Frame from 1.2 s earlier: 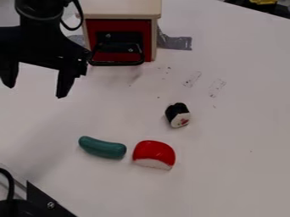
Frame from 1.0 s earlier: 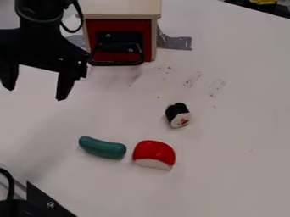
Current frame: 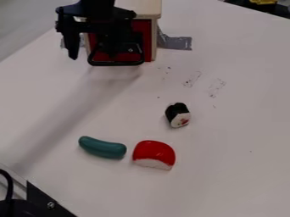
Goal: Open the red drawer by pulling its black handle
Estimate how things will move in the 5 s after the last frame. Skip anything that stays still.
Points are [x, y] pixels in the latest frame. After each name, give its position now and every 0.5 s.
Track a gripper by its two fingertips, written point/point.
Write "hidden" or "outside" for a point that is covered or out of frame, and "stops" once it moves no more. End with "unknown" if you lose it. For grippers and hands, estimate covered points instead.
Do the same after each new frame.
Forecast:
black robot gripper: [73, 59]/[112, 58] [98, 60]/[125, 52] [122, 61]/[138, 47] [129, 62]/[144, 49] [111, 71]/[129, 56] [115, 70]/[131, 55] [118, 68]/[134, 54] [120, 69]/[134, 55] [121, 72]/[133, 57] [122, 74]/[132, 59] [124, 72]/[132, 60]

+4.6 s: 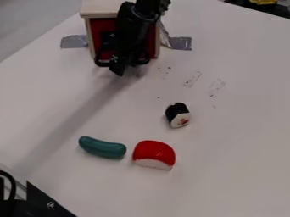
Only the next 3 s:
red drawer with black handle: [124, 38] [124, 38] [120, 39] [116, 44] [112, 49] [108, 55] [105, 59]
small wooden cabinet: [124, 22] [124, 22] [121, 23] [119, 24] [118, 24] stops
black robot gripper: [121, 73]/[132, 59] [125, 72]/[132, 61] [121, 73]/[126, 66] [113, 82]/[117, 75] [105, 91]/[109, 84] [97, 99]/[101, 92] [93, 105]/[97, 97]

